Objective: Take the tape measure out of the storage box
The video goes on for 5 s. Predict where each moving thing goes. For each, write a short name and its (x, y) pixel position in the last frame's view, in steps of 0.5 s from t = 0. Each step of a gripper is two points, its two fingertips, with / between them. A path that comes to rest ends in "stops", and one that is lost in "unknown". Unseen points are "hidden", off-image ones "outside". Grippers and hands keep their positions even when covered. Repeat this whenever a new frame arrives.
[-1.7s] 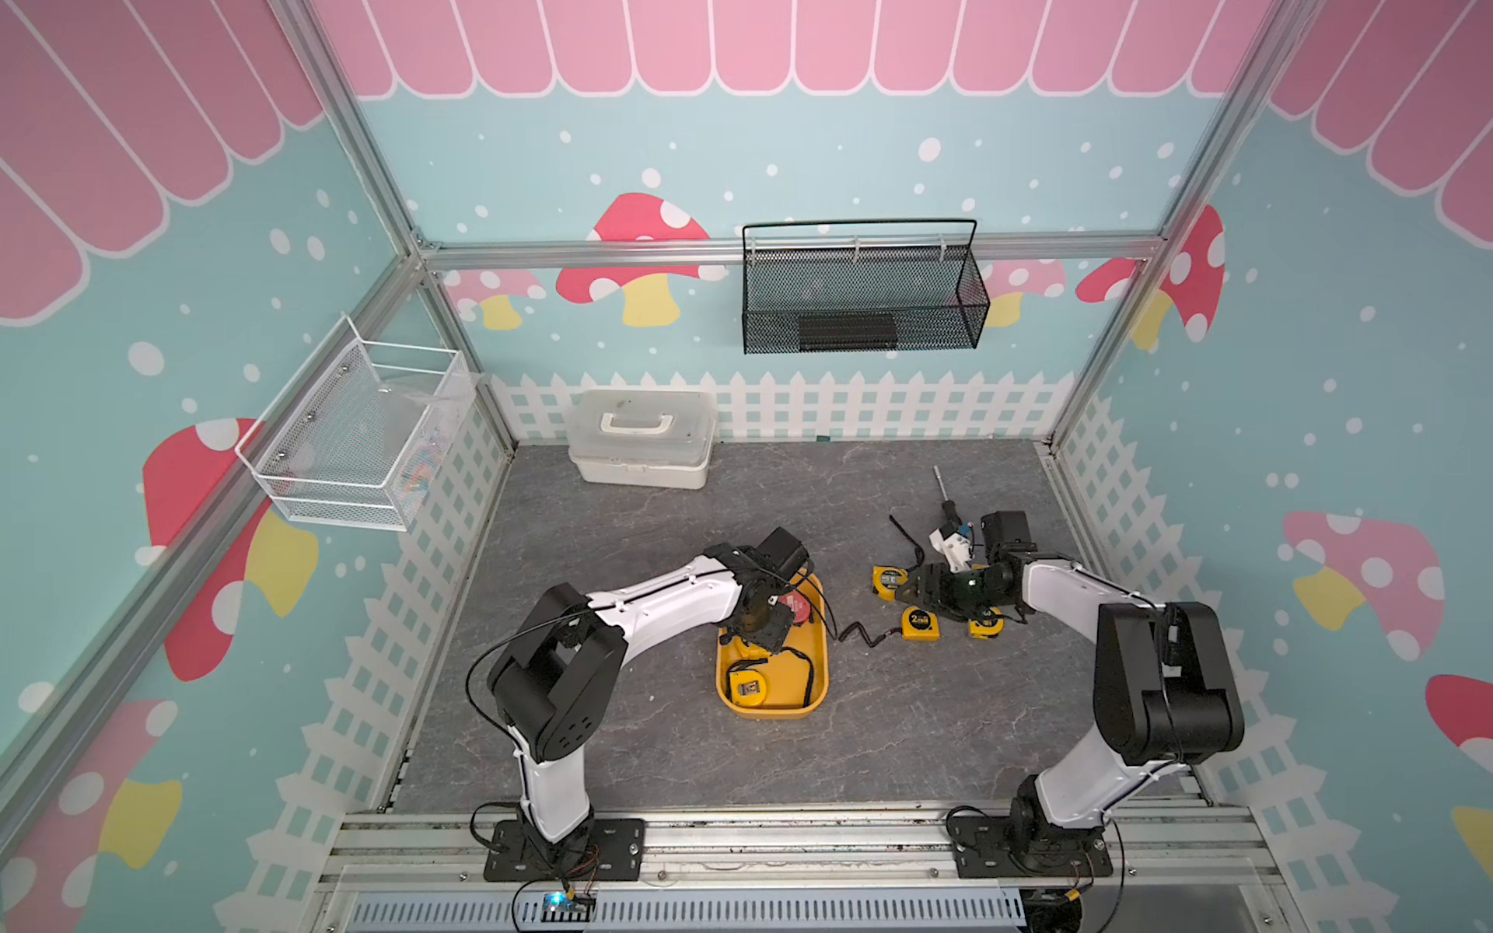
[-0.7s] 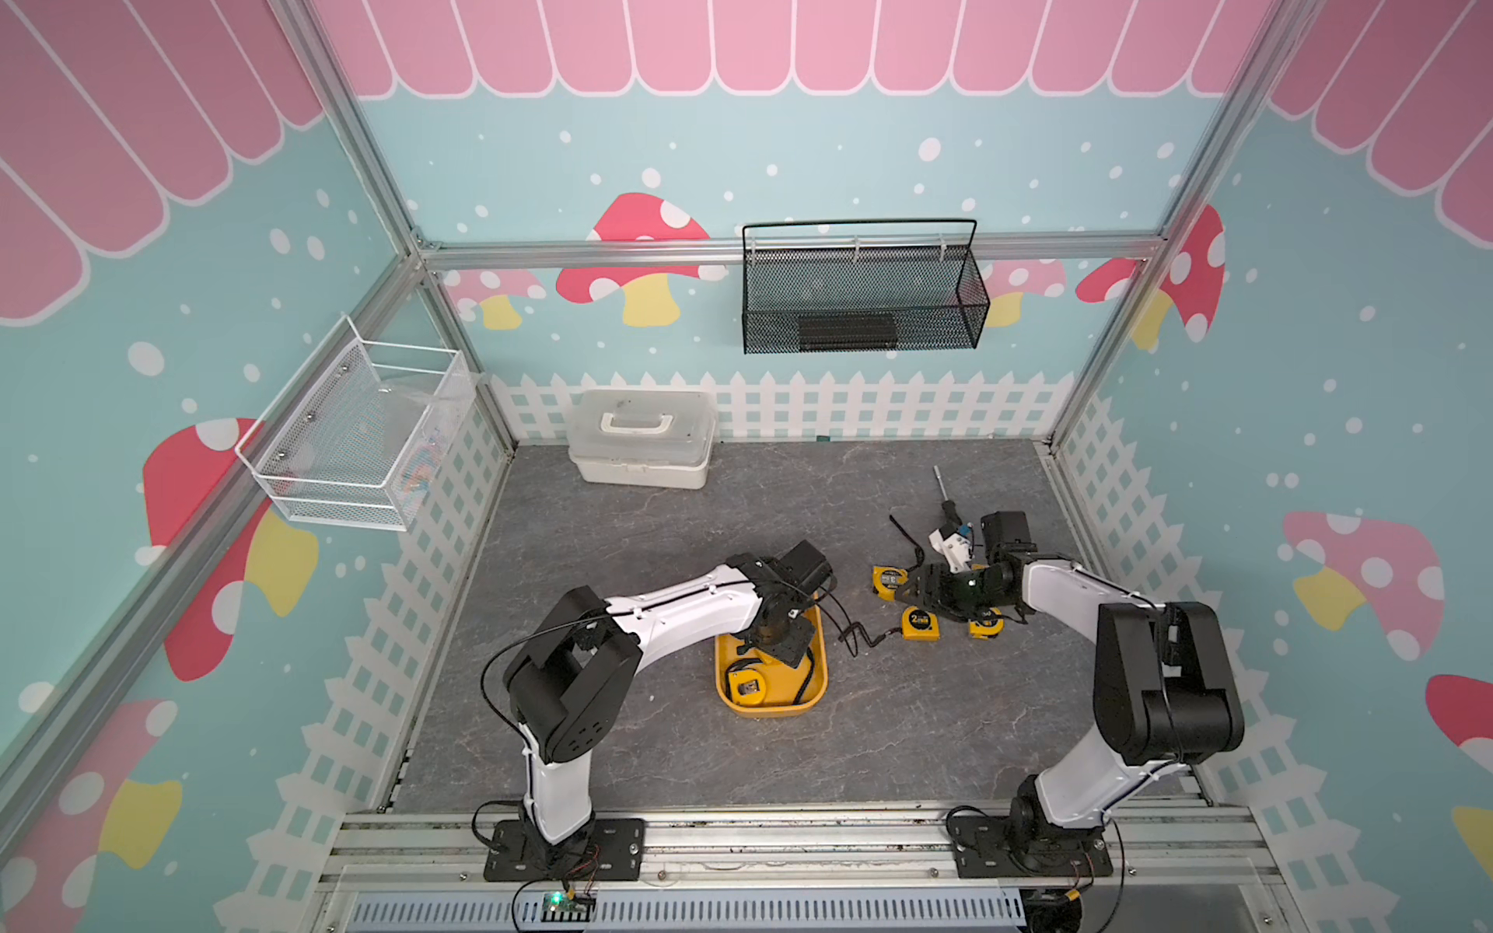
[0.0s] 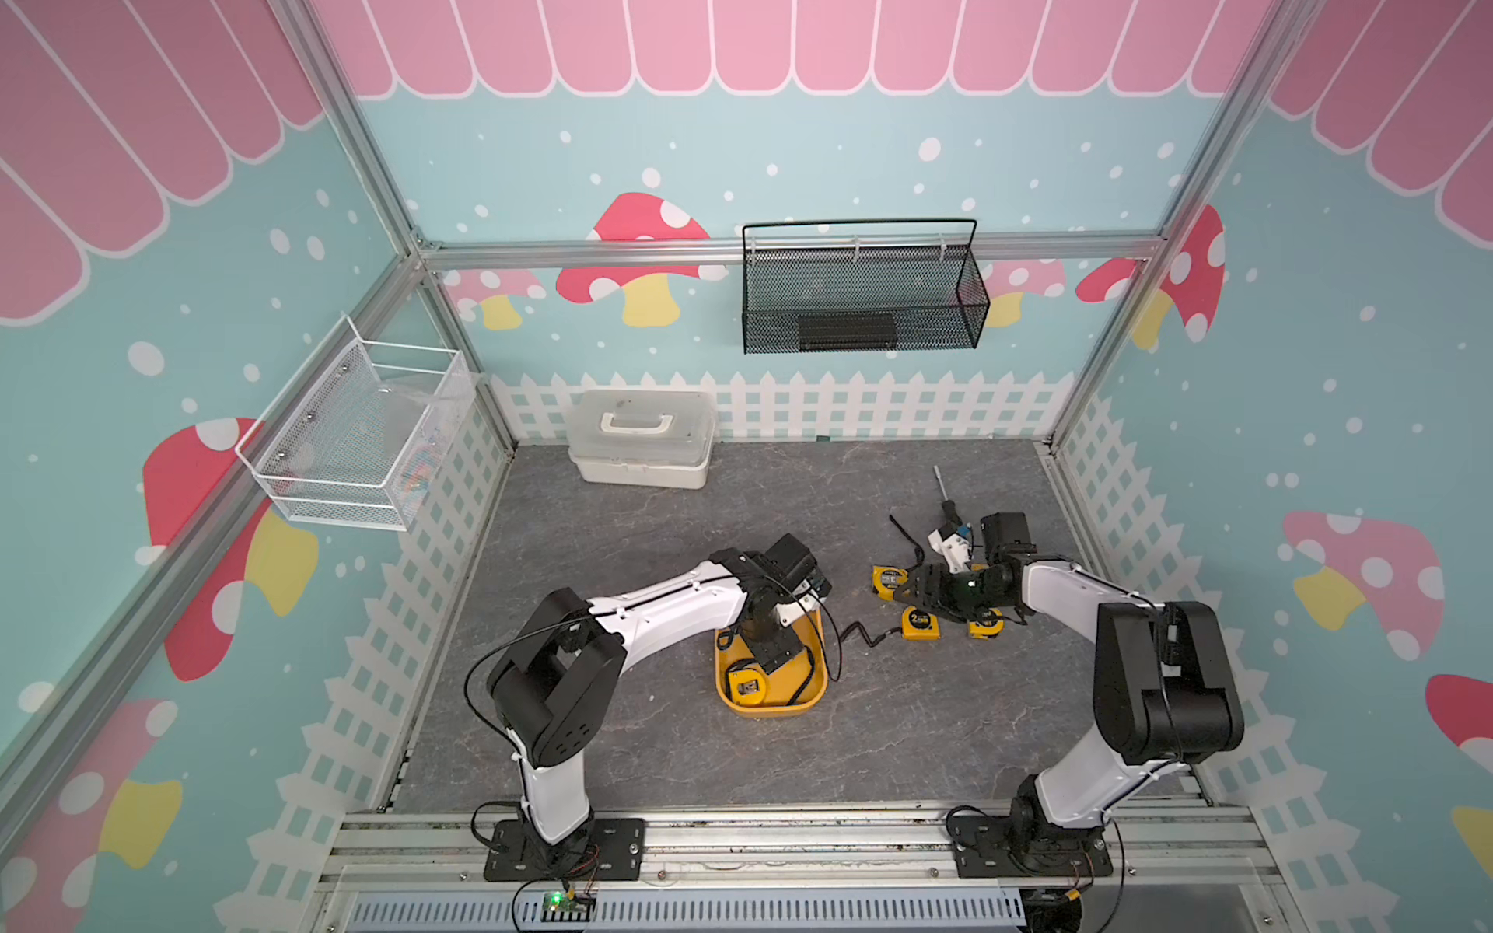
robot's left gripper: (758, 625)/(783, 661) (767, 627)/(787, 662) (772, 636)/(788, 666) (768, 639)/(786, 667) (767, 615)/(787, 643) (765, 593)/(787, 621) (779, 582)/(801, 609) (785, 576)/(807, 602) stops
robot's right gripper: (895, 596)/(915, 605) (894, 596)/(914, 606) (894, 596)/(914, 606) (893, 597)/(913, 606) (897, 585)/(917, 593) (864, 574)/(879, 579) (822, 566)/(834, 570) (801, 569)/(813, 575) (789, 575)/(800, 580) stops

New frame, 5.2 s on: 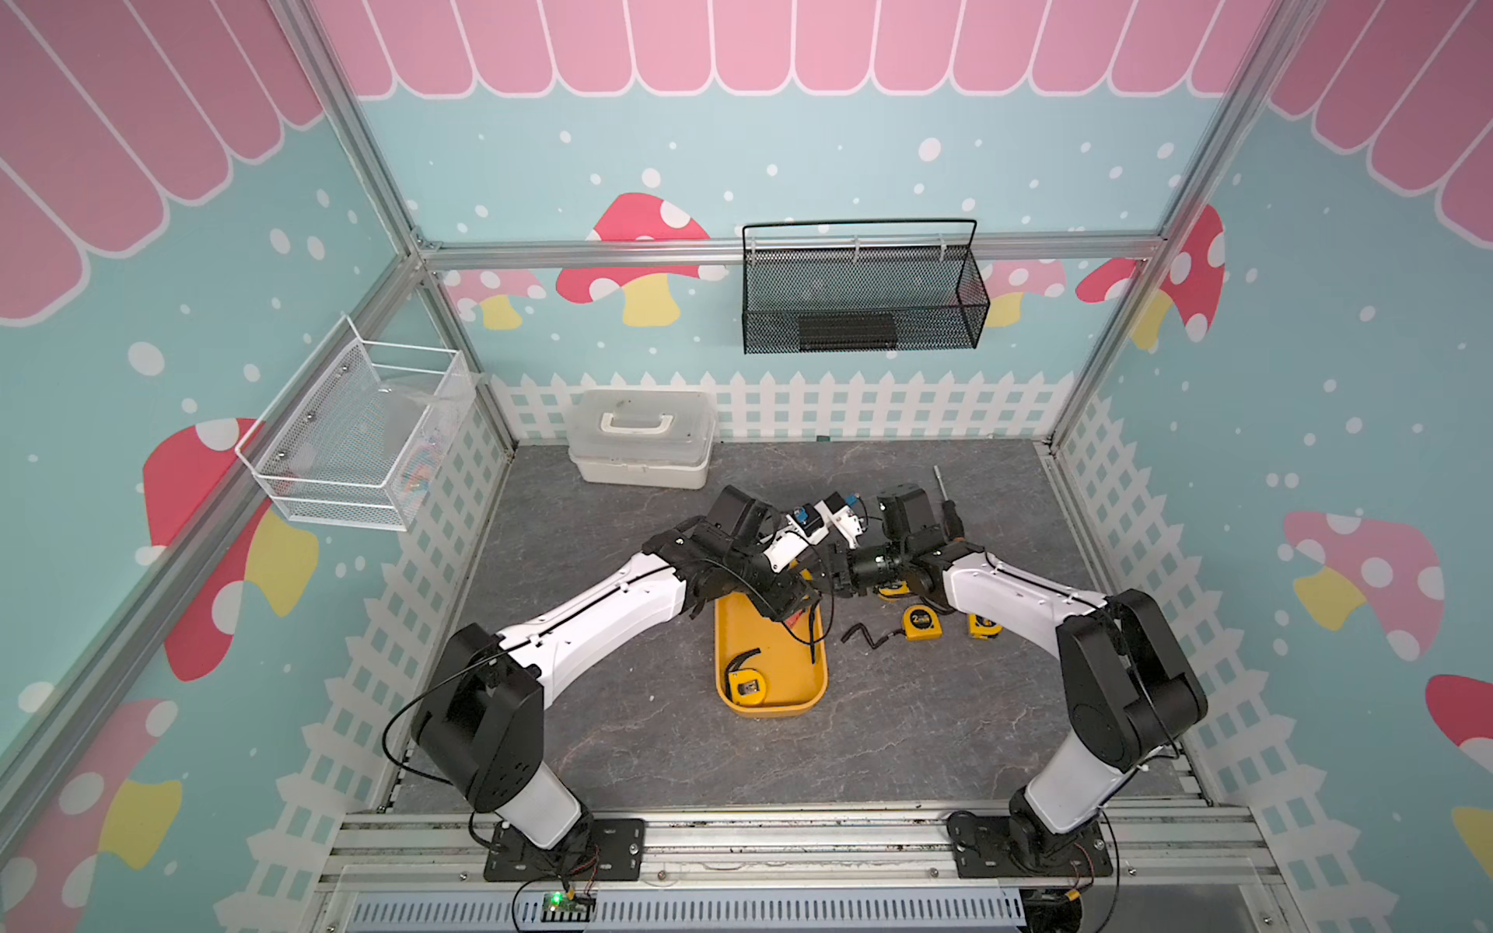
yellow tape measure with long black strap: (802, 576) (800, 576) (792, 568) (830, 519) (922, 523) (981, 582) (1002, 619) (1027, 633) (1029, 641) stops
robot's left gripper: (789, 569)/(814, 599) (783, 575)/(809, 607) (744, 582)/(776, 614) (744, 587)/(776, 617) (749, 591)/(780, 621) (763, 595)/(791, 624) (770, 594)/(798, 623) stops
robot's right gripper: (786, 578)/(793, 581) (786, 577)/(792, 581) (781, 564)/(787, 568) (821, 512)/(827, 516) (920, 518)/(926, 524) (976, 573)/(984, 583) (1006, 609)/(1015, 621) (1026, 621)/(1035, 635) (1027, 630)/(1036, 644) (1027, 630)/(1038, 647) (1026, 633)/(1041, 656)

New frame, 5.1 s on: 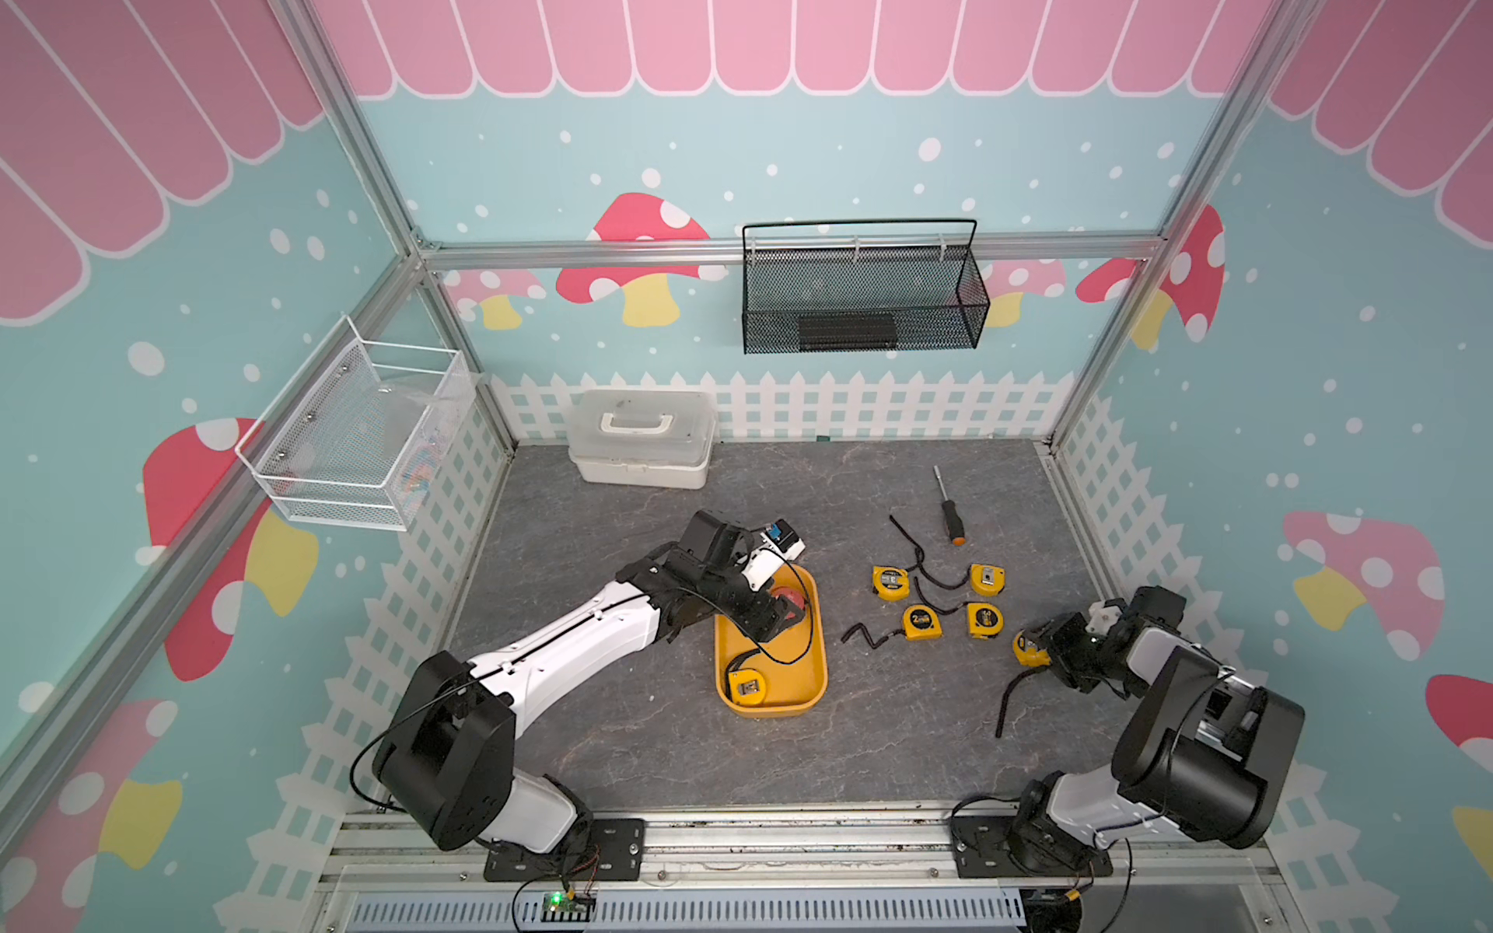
robot's left gripper: (774, 587)/(801, 617) (747, 569)/(785, 598) (712, 553)/(764, 579) (710, 560)/(758, 584) (730, 591)/(772, 613) (755, 592)/(796, 615) (763, 594)/(802, 617) (765, 599)/(801, 622) stops
robot's right gripper: (1026, 633)/(1041, 656) (1027, 630)/(1045, 659) (1029, 627)/(1052, 661) (1040, 623)/(1066, 657) (988, 615)/(1018, 641) (956, 599)/(987, 621) (947, 595)/(977, 617) stops

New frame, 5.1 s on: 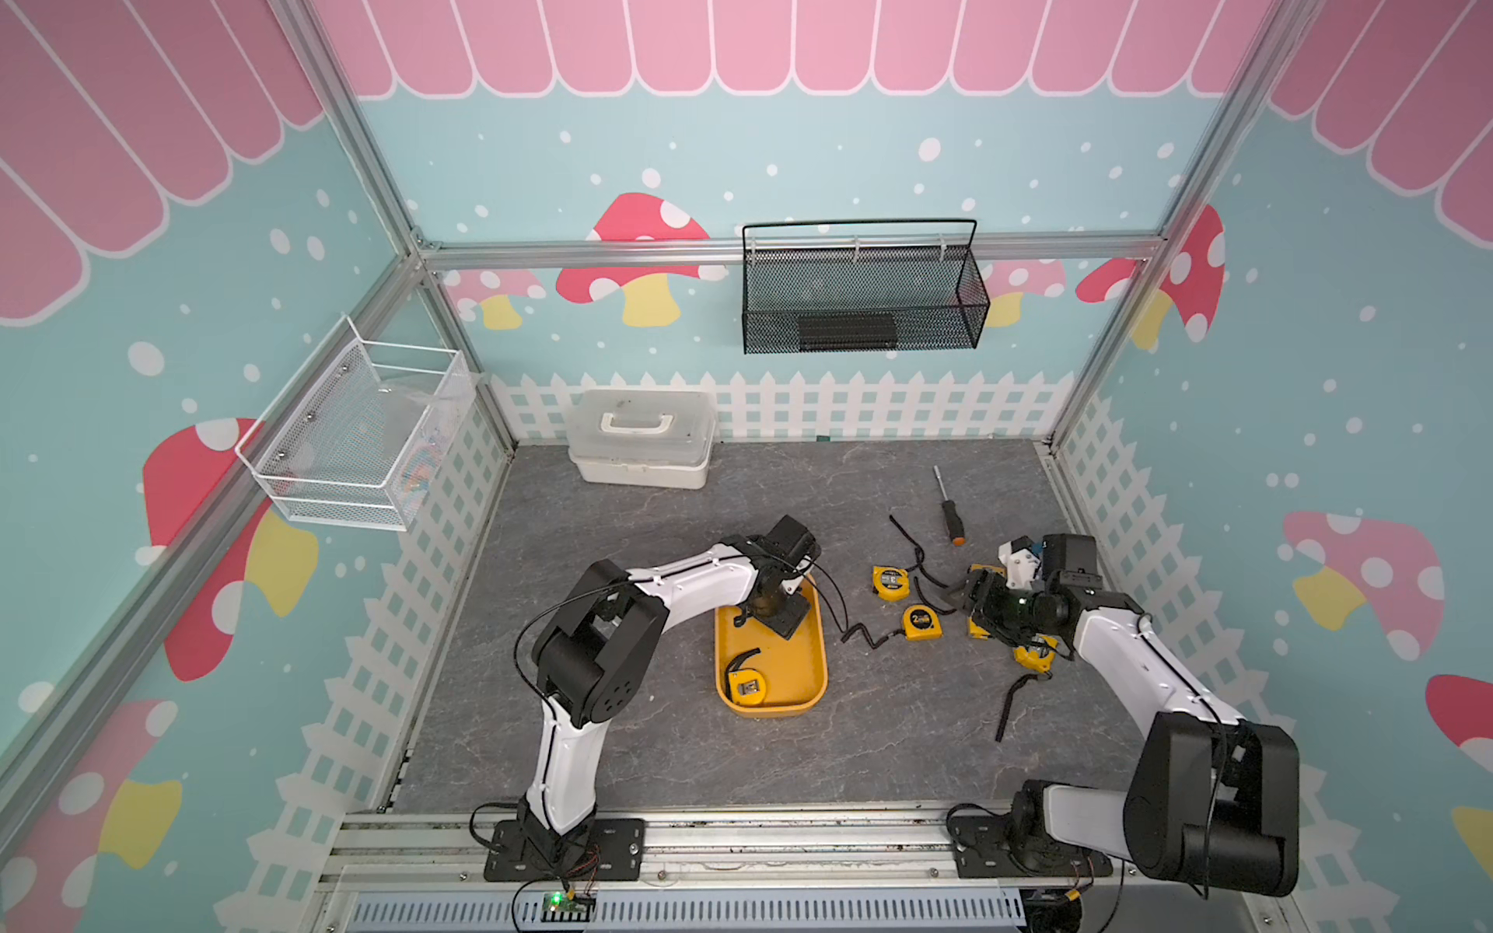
robot's left gripper: (766, 607)/(795, 626) (764, 609)/(791, 626) (761, 589)/(789, 607) (756, 591)/(784, 611) (760, 592)/(786, 614) (764, 590)/(790, 612) (765, 590)/(790, 612) (766, 590)/(792, 612) (765, 589)/(792, 613) (759, 581)/(792, 610) (733, 571)/(771, 602)
robot's right gripper: (943, 595)/(971, 616) (938, 595)/(964, 615) (902, 587)/(927, 601) (834, 578)/(857, 588) (790, 576)/(810, 585) (770, 581)/(788, 588) (768, 586)/(783, 592) (772, 589)/(781, 592) (773, 591)/(780, 593) (773, 592)/(780, 594) (781, 582)/(788, 585)

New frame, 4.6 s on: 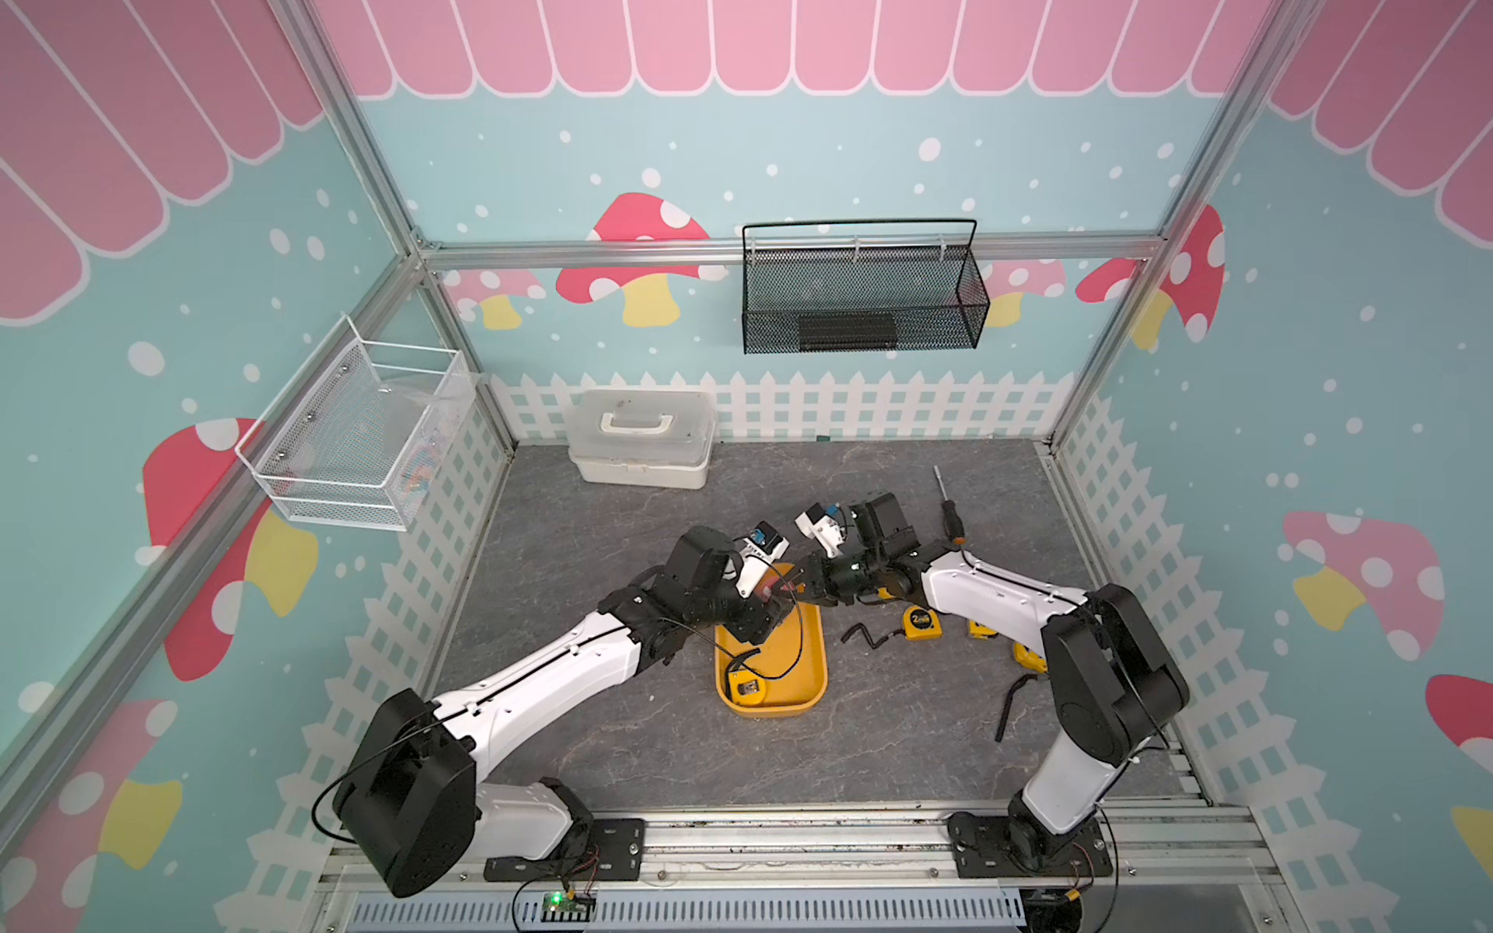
pink tape measure: (779, 585) (804, 587) (852, 635) (888, 681) (893, 686) stops
robot's left gripper: (756, 578)/(790, 608) (726, 568)/(765, 598) (734, 571)/(772, 600) (734, 571)/(772, 600) (733, 572)/(771, 600) (734, 573)/(772, 602) (733, 579)/(770, 608) (731, 601)/(768, 628) (742, 646)/(781, 672) (742, 662)/(783, 684) (742, 673)/(779, 693)
robot's right gripper: (773, 590)/(779, 592) (792, 576)/(799, 578) (854, 631)/(861, 634) (887, 676)/(896, 682) (888, 674)/(897, 681) (889, 672)/(899, 681) (893, 676)/(912, 690) (905, 664)/(937, 684) (903, 636)/(937, 653) stops

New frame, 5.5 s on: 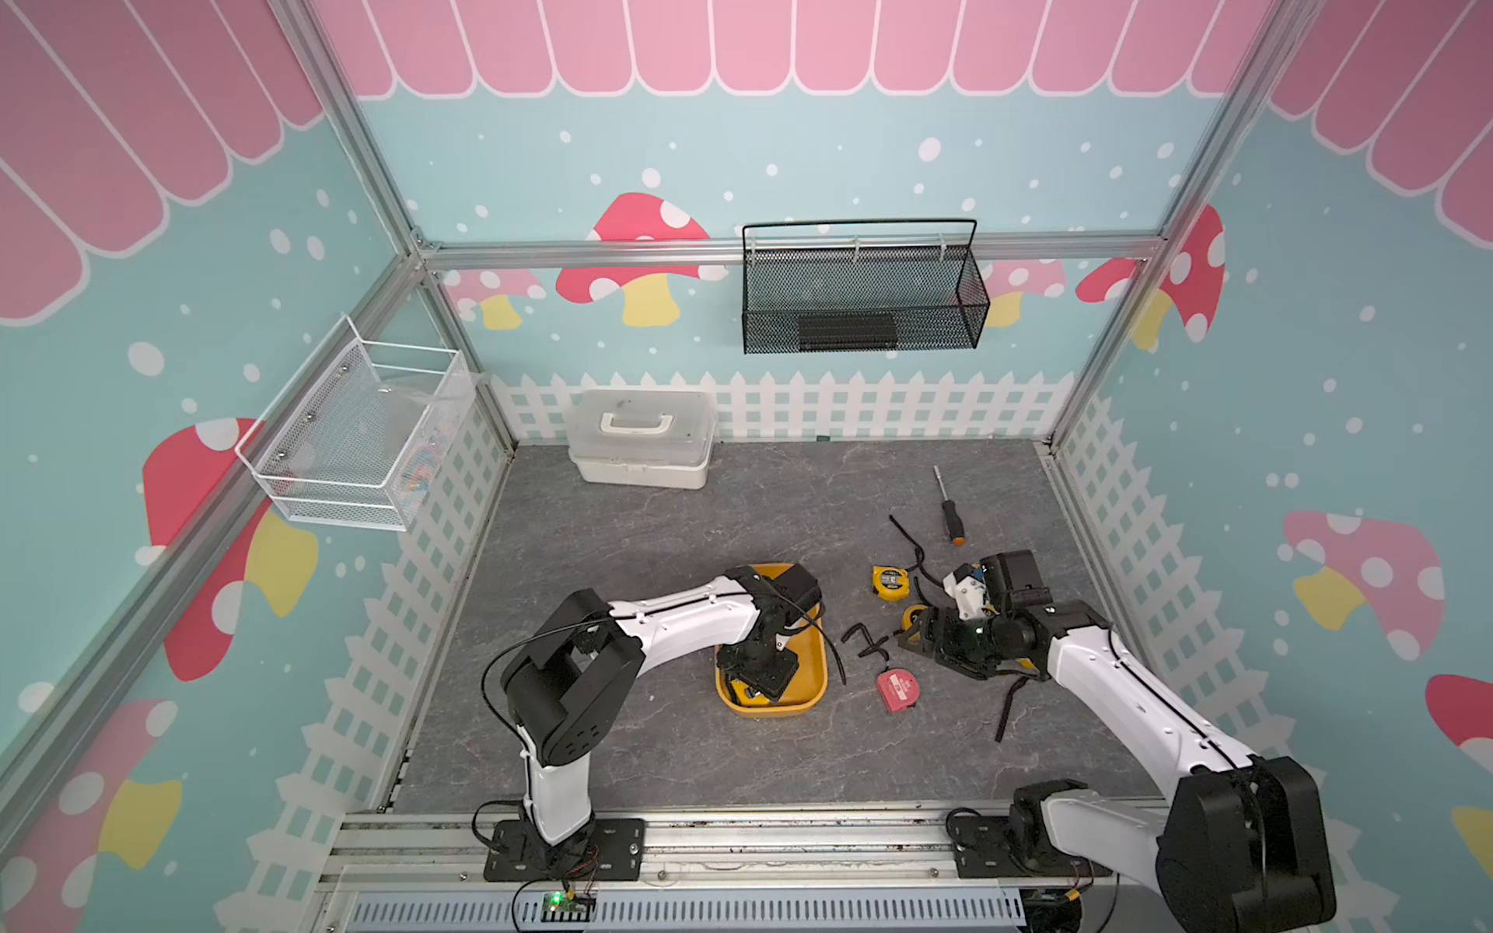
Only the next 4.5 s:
robot's left gripper: (744, 676)/(776, 694) (761, 646)/(791, 664) (746, 661)/(779, 681) (744, 674)/(778, 696) (750, 677)/(776, 693) (761, 663)/(784, 678) (738, 682)/(771, 703) (738, 685)/(770, 705) (746, 679)/(773, 696) (749, 669)/(777, 687)

